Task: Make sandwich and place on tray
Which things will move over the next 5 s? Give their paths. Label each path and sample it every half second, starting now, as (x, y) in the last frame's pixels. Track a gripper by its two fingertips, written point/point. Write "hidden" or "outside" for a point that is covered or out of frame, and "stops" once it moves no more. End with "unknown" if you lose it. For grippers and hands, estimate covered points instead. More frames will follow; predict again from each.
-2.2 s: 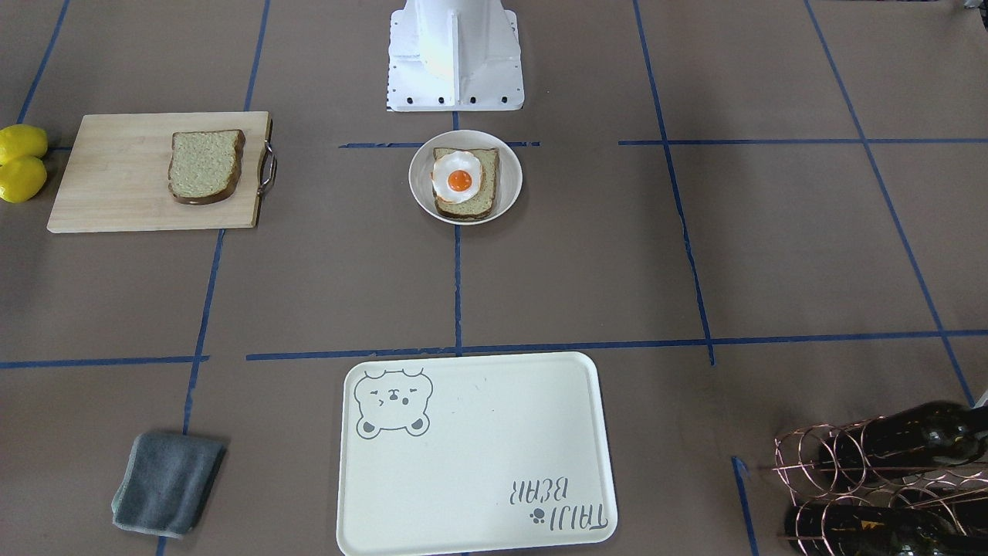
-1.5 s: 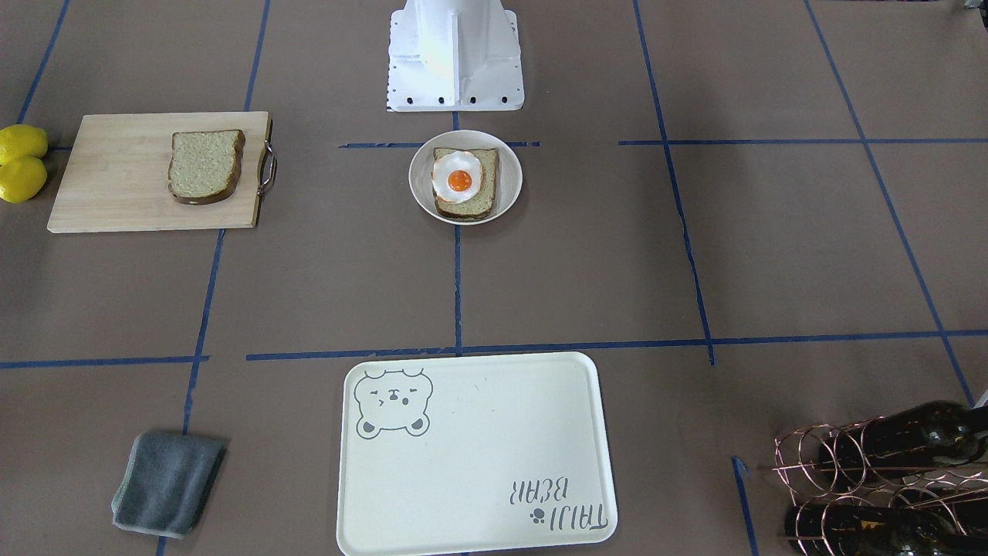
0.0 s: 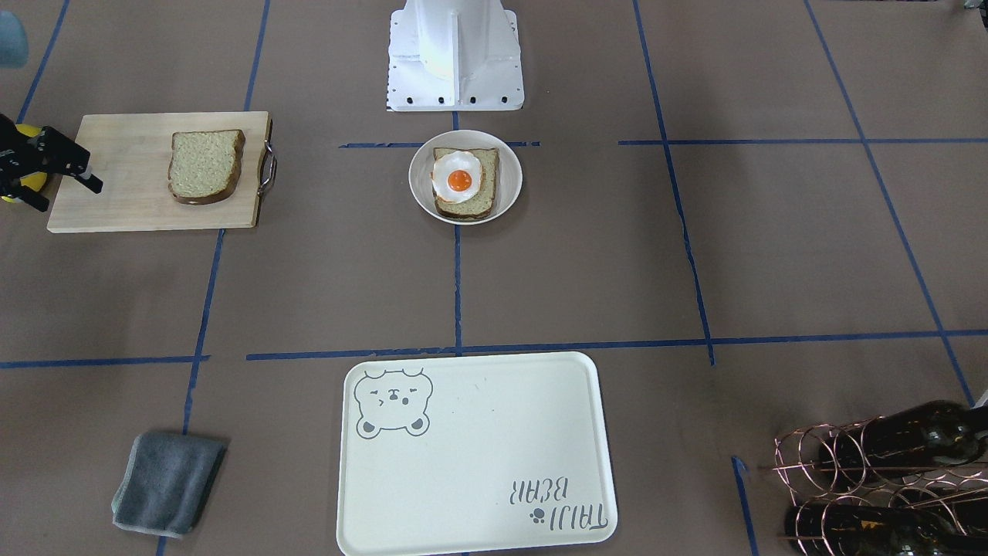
plain bread slice: (205, 165) (205, 165) (205, 165) (205, 165) (205, 165) (205, 164) (204, 164) (227, 166) (263, 169) (299, 172) (345, 172)
robot's right gripper: (95, 187)/(46, 204) (164, 167)/(119, 181) (189, 164)/(154, 174) (185, 165)/(159, 172) (186, 166)/(165, 171) (186, 166)/(170, 170) (183, 168)/(178, 169) (184, 167)/(182, 167) (197, 155)/(195, 156) (254, 161)/(253, 162) (352, 173)/(350, 174)

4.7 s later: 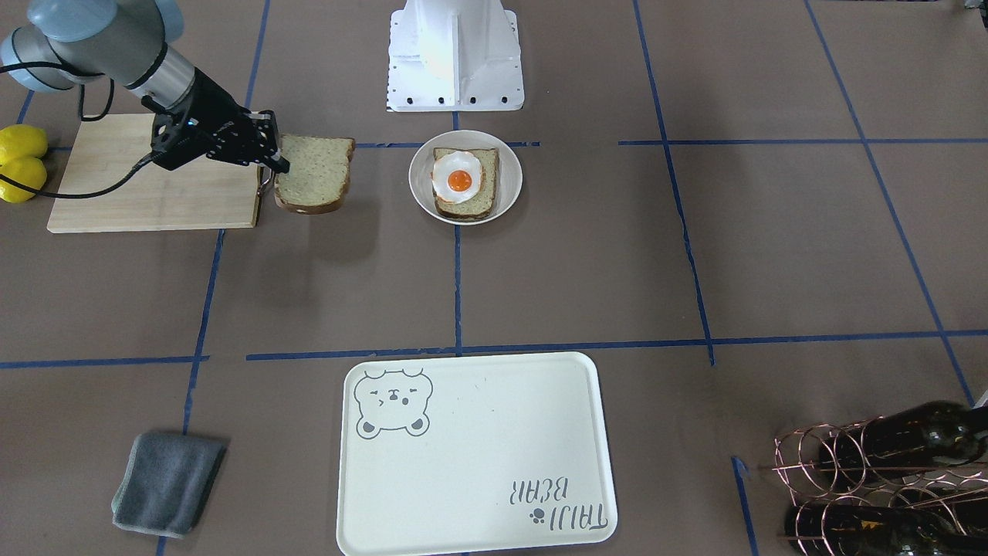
plain bread slice: (313, 173) (367, 171) (420, 170) (462, 169) stops
robot's left gripper: outside outside outside outside outside outside outside outside outside outside (986, 222)/(922, 189)
robot's right gripper: (288, 170)/(286, 171) (395, 167)/(393, 168) (436, 166)/(434, 167) (438, 166)/(436, 167) (442, 167)/(412, 176) (392, 198)/(339, 210) (270, 235)/(209, 252) (64, 238)/outside outside outside outside

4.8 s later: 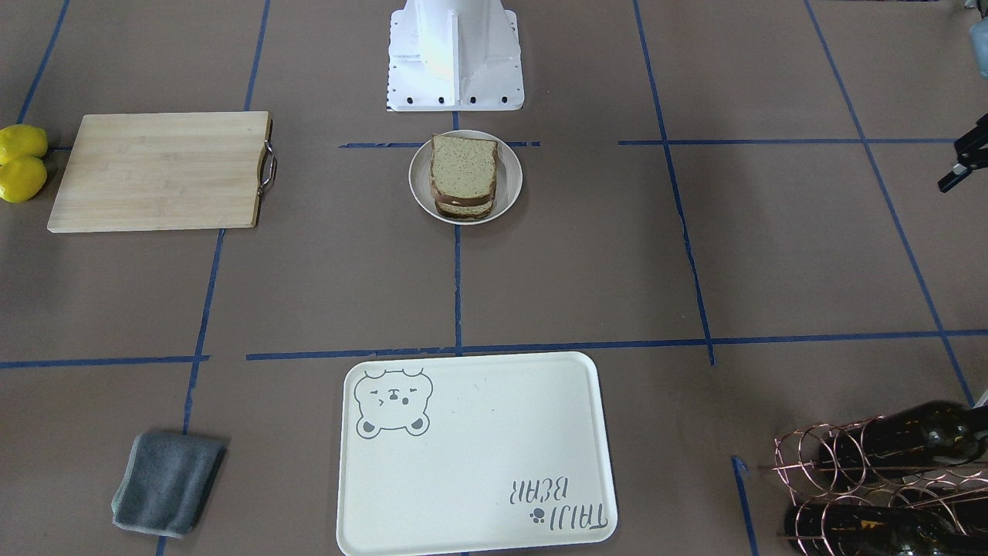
plain bread slice: (465, 170) (465, 170) (465, 170) (465, 170) (465, 170) (465, 170) (463, 170) (461, 170) (459, 186) (457, 216) (454, 246)
round white plate: (465, 178) (465, 178) (465, 178) (465, 178) (465, 178) (465, 178) (464, 178) (462, 178) (462, 194) (463, 224) (464, 255)
bread slice with egg topping: (465, 182) (465, 182) (465, 182) (465, 182) (465, 182) (465, 182) (464, 182) (462, 182) (462, 199) (463, 230) (464, 261)
robot's left gripper: outside/(972, 183) (871, 222)/(813, 193) (718, 197)/(668, 176) (617, 183)/(570, 169) (555, 183)/(516, 177) (534, 184)/(506, 180) (529, 185)/(511, 182) (521, 183)/(517, 182) (516, 180)/(514, 179) (522, 199)/(520, 199) (529, 262)/(526, 262)

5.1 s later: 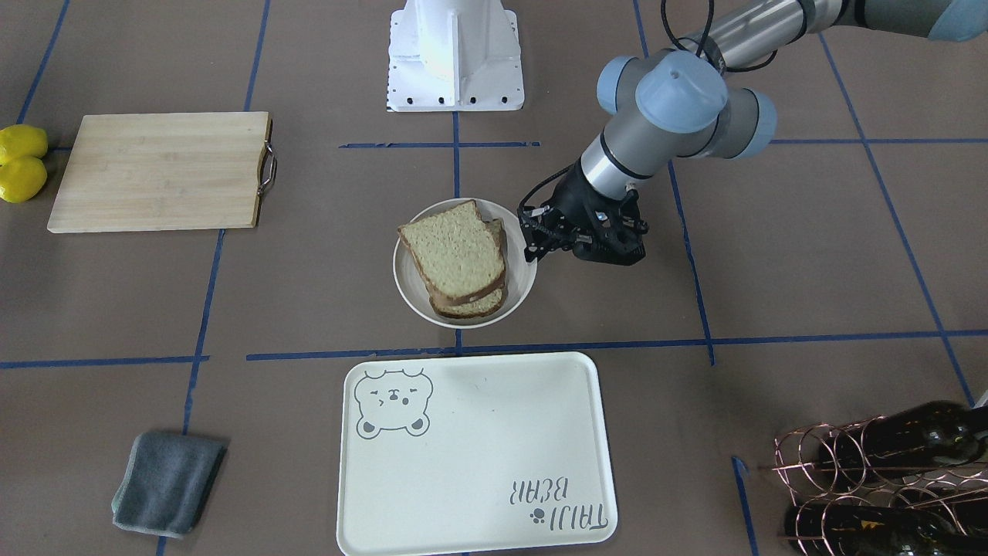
plain bread slice: (454, 253) (459, 326) (464, 398) (464, 437) stops
round white plate: (465, 263) (473, 334) (481, 406) (486, 444) stops
bread slice with egg topping: (465, 269) (473, 340) (482, 411) (487, 448) stops
robot's left gripper: (527, 285)/(525, 285) (529, 377)/(526, 377) (549, 426)/(546, 426) (554, 442)/(550, 442) (565, 440)/(517, 439) (579, 410)/(517, 403) (702, 331)/(637, 313) (887, 275)/(813, 250) outside/(948, 211) outside outside

